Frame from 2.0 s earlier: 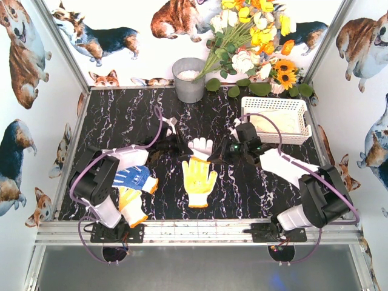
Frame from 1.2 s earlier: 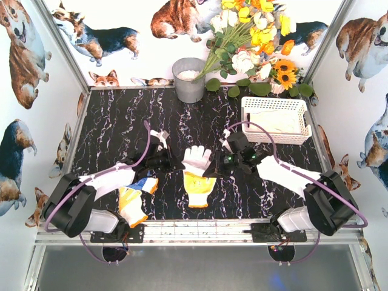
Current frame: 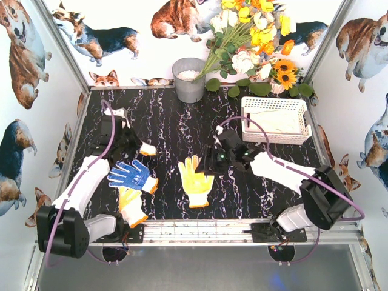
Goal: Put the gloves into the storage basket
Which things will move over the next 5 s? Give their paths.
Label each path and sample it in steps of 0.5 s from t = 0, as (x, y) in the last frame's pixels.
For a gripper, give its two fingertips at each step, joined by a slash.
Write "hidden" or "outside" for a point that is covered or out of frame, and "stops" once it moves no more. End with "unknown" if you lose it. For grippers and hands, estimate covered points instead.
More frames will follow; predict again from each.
white glove with orange cuff: (138, 147) (140, 162) (141, 165) stops
white glove with orange-yellow palm: (130, 202) (130, 202) (130, 202) (130, 203) (130, 204) (121, 192) (117, 180) (161, 174) (170, 174) stops
robot's left gripper: (142, 143)/(142, 143) (141, 149)/(154, 145) (120, 163)/(138, 152) (114, 206)/(126, 190) (124, 210)/(131, 199) (122, 191)/(122, 191) (116, 175)/(116, 175) (165, 169)/(168, 167) (186, 174)/(201, 168) (159, 186)/(170, 182) (160, 193)/(165, 191)
robot's right gripper: (196, 172)/(204, 173) (201, 171)/(210, 173) (218, 170)/(227, 172) (225, 170)/(234, 173) (225, 169)/(234, 172) (223, 168)/(231, 172) (220, 168)/(228, 172) (221, 169)/(229, 172) (220, 173)/(229, 176) (210, 180)/(219, 182) (206, 176)/(215, 179)

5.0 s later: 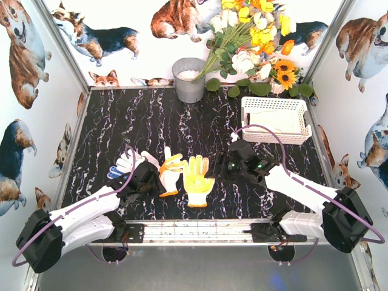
white glove with orange-yellow palm: (171, 172) (172, 172) (173, 166) (176, 165) (177, 165) (177, 166) (177, 165) (178, 159) (181, 154) (197, 135) (204, 148)
robot's left gripper: (160, 193)/(165, 191) (164, 190)/(166, 190) (168, 175)/(168, 175) (171, 171)/(171, 171) (172, 170)/(172, 170) (172, 169)/(172, 169) (173, 168)/(173, 168) (171, 161)/(171, 161) (177, 146)/(177, 146) (189, 125)/(189, 125) (194, 143)/(194, 143)
robot's right gripper: (206, 176)/(215, 179) (205, 177)/(214, 180) (199, 176)/(208, 179) (186, 170)/(192, 175) (184, 164)/(189, 172) (185, 171)/(189, 178) (181, 171)/(182, 174) (182, 159)/(183, 160) (192, 147)/(192, 147) (202, 127)/(202, 127) (208, 146)/(208, 146)

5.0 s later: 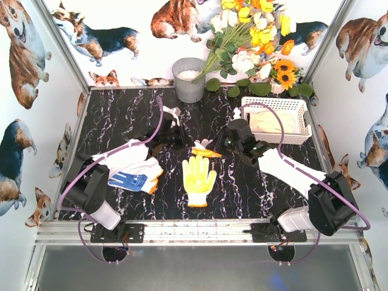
white glove with orange-yellow palm: (205, 149) (198, 149) (195, 152) (192, 155) (190, 157) (191, 163) (192, 167) (193, 172) (195, 177) (196, 180) (198, 181)
robot's left gripper: (194, 144)/(194, 144) (189, 148)/(189, 148) (184, 159)/(184, 159) (183, 160)/(183, 160) (181, 165)/(181, 165) (186, 172)/(186, 172) (187, 179)/(187, 179) (190, 186)/(190, 186) (190, 193)/(190, 193) (180, 196)/(190, 195) (188, 198)/(195, 197)
robot's right gripper: (208, 147)/(208, 147) (201, 156)/(201, 156) (198, 160)/(199, 160) (200, 161)/(200, 161) (198, 160)/(198, 160) (201, 164)/(201, 164) (204, 174)/(204, 174) (205, 178)/(205, 178) (206, 185)/(206, 185) (209, 189)/(216, 191) (211, 195)/(218, 197)

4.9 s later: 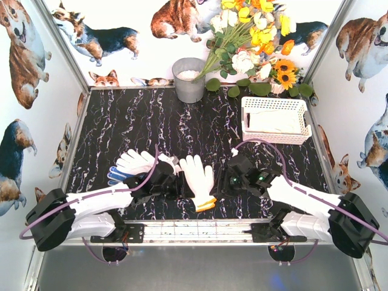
white glove with yellow palm: (198, 185) (199, 185) (199, 185) (199, 185) (199, 186) (197, 191) (198, 196) (196, 199) (195, 203) (196, 206) (196, 196)
white glove with orange-yellow palm: (198, 181) (198, 181) (199, 181) (199, 181) (198, 182) (196, 185) (196, 191) (195, 194) (194, 197) (195, 202) (195, 193)
robot's left gripper: (187, 197)/(194, 196) (190, 198)/(195, 197) (193, 197)/(196, 197) (196, 197)/(197, 196) (196, 195)/(196, 195) (194, 199)/(194, 199) (194, 207)/(194, 207) (192, 210)/(192, 210) (190, 214)/(190, 214) (190, 221)/(190, 221) (190, 216)/(190, 216)
robot's right gripper: (211, 193)/(218, 195) (212, 197)/(215, 198) (212, 198)/(213, 199) (211, 199)/(212, 199) (211, 200)/(212, 200) (210, 202)/(211, 202) (210, 209)/(211, 209) (210, 211)/(210, 211) (209, 215)/(210, 215) (211, 220)/(211, 220) (208, 212)/(209, 212)

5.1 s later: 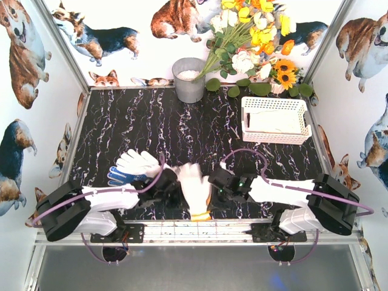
white glove with orange-yellow palm: (195, 190) (195, 188) (194, 186) (194, 183) (193, 183) (193, 183) (193, 183) (194, 180) (194, 182) (192, 189) (192, 190)
robot's left gripper: (189, 207)/(189, 207) (190, 185)/(190, 185) (188, 192)/(188, 192) (186, 198)/(187, 198) (181, 200)/(187, 200) (182, 204)/(185, 204) (184, 206)/(184, 206) (185, 198)/(185, 198) (184, 201)/(184, 201) (183, 211)/(183, 211) (180, 213)/(185, 212)
robot's right gripper: (209, 209)/(210, 209) (207, 191)/(208, 191) (207, 196)/(208, 197) (203, 205)/(206, 206) (202, 207)/(209, 208) (198, 208)/(202, 209) (198, 208)/(199, 208) (201, 203)/(201, 203) (201, 205)/(201, 205) (199, 215)/(200, 215) (195, 214)/(203, 216)

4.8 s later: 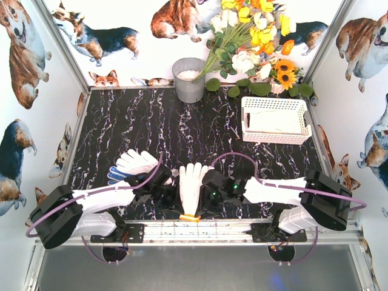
white glove with orange-yellow palm: (192, 190) (193, 190) (193, 190) (193, 187) (192, 185) (192, 183) (192, 181) (191, 182) (189, 183) (188, 184) (189, 186)
robot's left gripper: (180, 213)/(184, 213) (181, 213)/(187, 212) (183, 212)/(187, 210) (187, 210)/(189, 209) (188, 204)/(188, 204) (189, 199)/(189, 199) (190, 196)/(190, 196) (190, 196)/(190, 196) (190, 196)/(190, 196) (188, 198)/(188, 198) (173, 200)/(182, 190)
robot's right gripper: (196, 216)/(202, 217) (196, 216)/(203, 218) (200, 216)/(200, 216) (200, 215)/(201, 216) (200, 201)/(207, 206) (198, 196)/(207, 203) (198, 191)/(207, 200) (195, 187)/(203, 196) (192, 186)/(198, 193) (194, 190)/(195, 190) (198, 183)/(198, 183)

